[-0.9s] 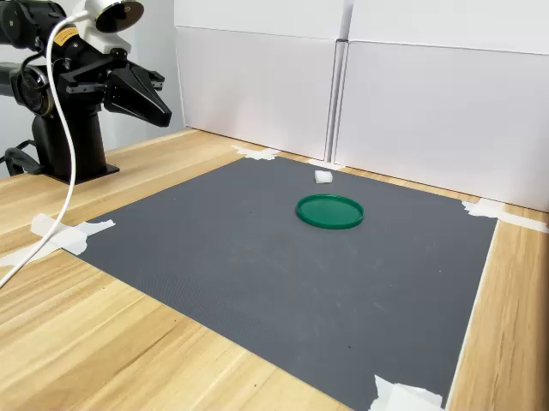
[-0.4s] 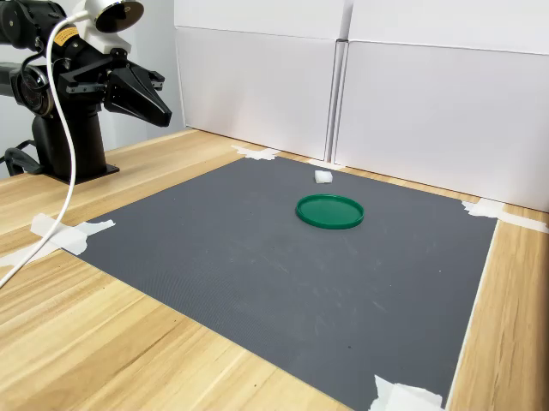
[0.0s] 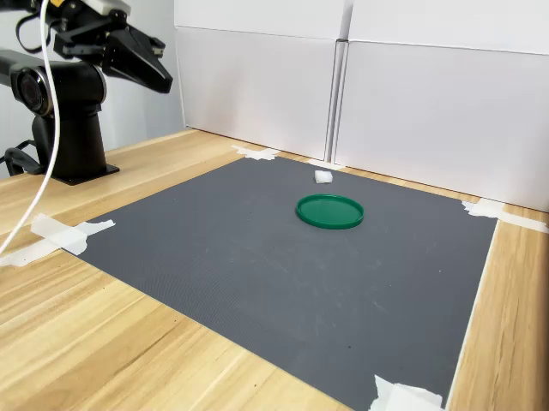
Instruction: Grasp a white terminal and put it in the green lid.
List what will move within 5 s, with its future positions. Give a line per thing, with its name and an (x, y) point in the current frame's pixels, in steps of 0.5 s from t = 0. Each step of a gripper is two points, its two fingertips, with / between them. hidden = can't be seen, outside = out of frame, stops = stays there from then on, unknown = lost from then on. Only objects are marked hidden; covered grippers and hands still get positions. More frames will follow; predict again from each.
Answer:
gripper: (168, 89)/(168, 89) (211, 47)/(211, 47) (286, 33)/(286, 33) (320, 49)/(320, 49) (327, 81)/(334, 81) (317, 97)/(352, 102) (314, 127)/(348, 137) (305, 155)/(337, 167) (306, 171)/(338, 185) (308, 174)/(335, 185) (310, 176)/(327, 184)

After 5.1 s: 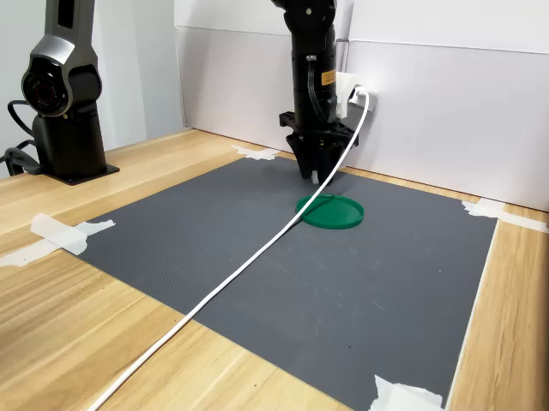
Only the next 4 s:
white terminal block: (320, 176) hidden hidden (323, 178) (319, 208) stops
gripper: (309, 176)/(325, 184) (313, 166)/(328, 173) (307, 161)/(321, 169) (313, 177)/(331, 184) (309, 183)/(336, 193) (336, 141)/(357, 142) outside outside (158, 68)/(158, 68)

